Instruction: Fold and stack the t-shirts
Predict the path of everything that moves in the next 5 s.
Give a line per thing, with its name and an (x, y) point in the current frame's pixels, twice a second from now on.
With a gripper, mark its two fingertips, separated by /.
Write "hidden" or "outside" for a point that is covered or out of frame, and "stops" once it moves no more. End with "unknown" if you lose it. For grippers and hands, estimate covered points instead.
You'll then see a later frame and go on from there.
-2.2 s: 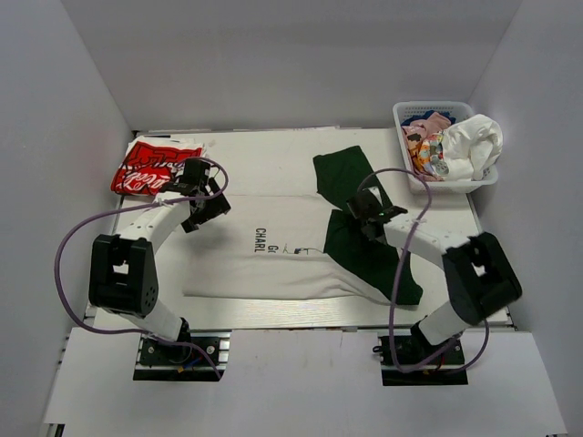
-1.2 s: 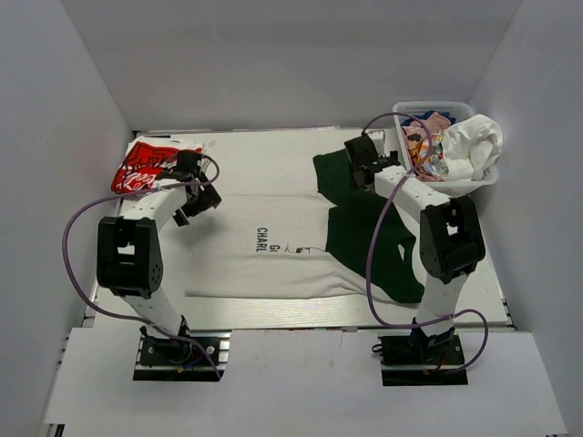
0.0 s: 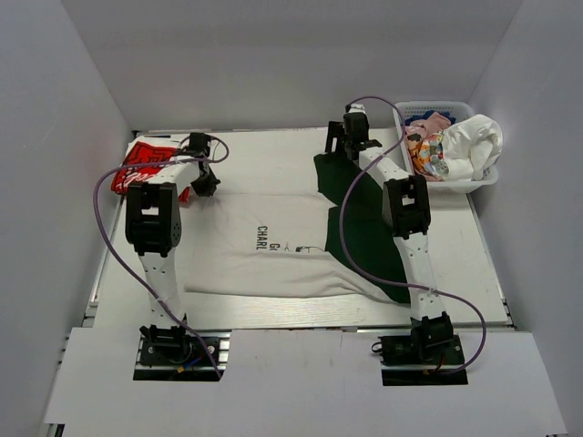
white and green t-shirt: (301, 236) (301, 236) (301, 237) (301, 242) (302, 251) (303, 255) (304, 260) (304, 260) (303, 258) (297, 249) (290, 239)
robot's left gripper: (211, 194)/(211, 194) (211, 195)/(211, 195) (211, 195)/(211, 195) (209, 203)/(209, 203) (208, 211)/(208, 211) (203, 190)/(203, 190) (196, 231)/(201, 230) (179, 227)/(204, 210) (212, 234)/(237, 219) (216, 261)/(243, 249) (230, 310)/(259, 302)
robot's right gripper: (330, 143)/(353, 145) (336, 145)/(360, 146) (339, 154)/(339, 154) (349, 163)/(349, 163) (374, 198)/(374, 198) (385, 224)/(385, 224) (381, 257)/(383, 257) (357, 259)/(383, 259) (356, 259)/(383, 267) (341, 215)/(366, 223) (300, 169)/(320, 173)

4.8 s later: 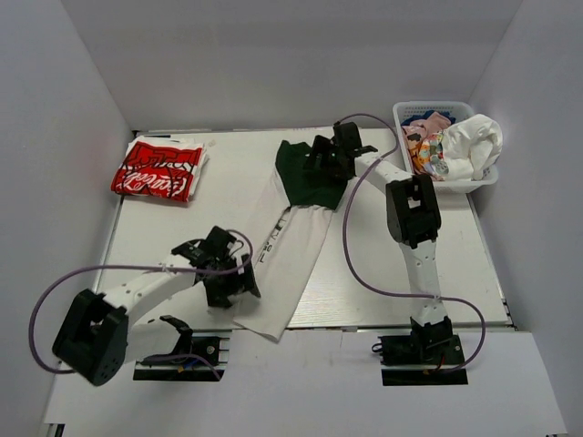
white and green t-shirt: (291, 239) (287, 240) (287, 240) (300, 236) (314, 221) (318, 218) (318, 218) (318, 218) (317, 215) (317, 193) (316, 186)
robot's left gripper: (231, 306)/(259, 295) (234, 291)/(264, 289) (239, 300)/(263, 304) (272, 301)/(296, 303) (296, 267)/(324, 271) (254, 282)/(286, 284) (262, 297)/(287, 298) (287, 296)/(287, 296) (286, 292)/(286, 292) (294, 223)/(294, 223) (291, 192)/(291, 192)
robot's right gripper: (305, 167)/(326, 173) (301, 158)/(325, 158) (302, 193)/(326, 193) (302, 164)/(324, 169) (318, 148)/(339, 155) (337, 184)/(362, 185) (339, 288)/(363, 291) (349, 302)/(350, 302) (347, 285)/(347, 285) (344, 232)/(344, 232) (343, 203)/(343, 203)

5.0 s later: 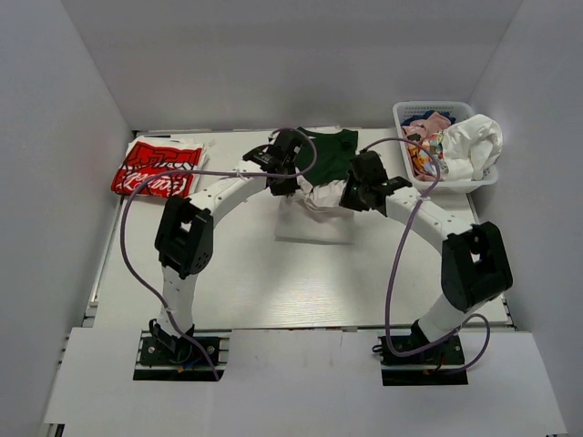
white and green t-shirt: (316, 186) (316, 186) (316, 186) (315, 180) (314, 177) (314, 177) (315, 177) (315, 182) (307, 207) (308, 206) (304, 201)
robot's left gripper: (291, 192)/(291, 192) (274, 180)/(300, 176) (238, 219)/(267, 213) (227, 246)/(256, 239) (227, 242)/(257, 235) (250, 218)/(277, 215) (273, 219)/(279, 219) (278, 222)/(279, 222) (275, 250)/(276, 250) (274, 219)/(275, 219) (269, 173)/(270, 173)
robot's right gripper: (343, 203)/(343, 203) (337, 189)/(359, 196) (306, 211)/(329, 212) (292, 204)/(315, 204) (302, 137)/(326, 141) (335, 189)/(357, 194) (337, 218)/(357, 224) (341, 227)/(341, 227) (346, 252)/(346, 252) (345, 223)/(345, 223) (340, 183)/(340, 183)

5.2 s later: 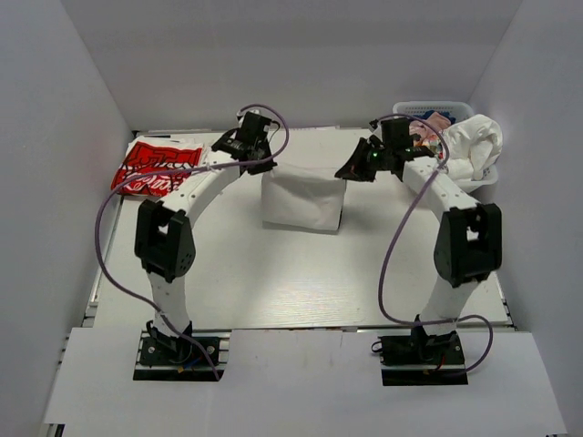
robot's left gripper: (267, 166)/(268, 166) (260, 157)/(286, 151) (270, 159)/(295, 153) (275, 173)/(298, 167) (261, 185)/(287, 180) (277, 226)/(303, 223) (268, 229)/(295, 225) (240, 210)/(268, 203) (248, 205)/(268, 200) (254, 196)/(275, 193) (249, 181)/(276, 180)
robot's right gripper: (338, 175)/(338, 175) (333, 161)/(349, 174) (324, 151)/(342, 160) (321, 160)/(336, 171) (314, 165)/(335, 171) (314, 207)/(333, 215) (318, 205)/(338, 211) (334, 193)/(356, 195) (346, 199)/(371, 202) (350, 201)/(376, 205) (351, 201)/(377, 204)

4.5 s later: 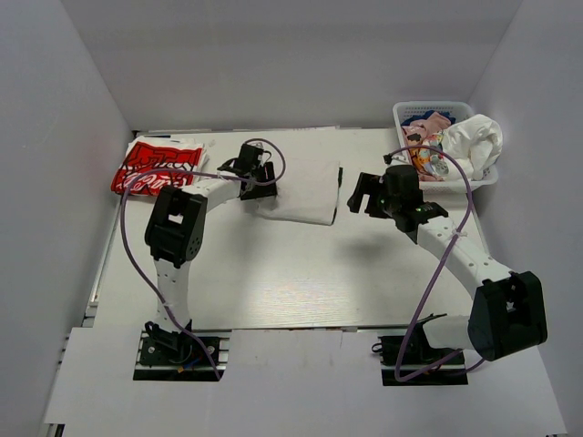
white and green t-shirt: (300, 191) (298, 192) (297, 192) (285, 191) (250, 186) (200, 173) (181, 161) (170, 159) (161, 164) stops
robot's left gripper: (254, 196)/(275, 192) (249, 181)/(276, 180) (256, 188)/(278, 188) (267, 185)/(269, 185) (224, 152)/(228, 153) (176, 139)/(180, 140) (150, 130)/(153, 131) (132, 140)/(135, 140) (107, 141)/(137, 140) (121, 137)/(148, 125) (215, 191)/(236, 180)
robot's right gripper: (350, 201)/(376, 205) (351, 201)/(377, 204) (350, 200)/(376, 204) (352, 197)/(379, 201) (357, 199)/(384, 202) (358, 197)/(386, 201) (354, 200)/(380, 203) (349, 192)/(375, 194) (346, 192)/(372, 195) (348, 193)/(375, 196) (362, 209)/(389, 215)

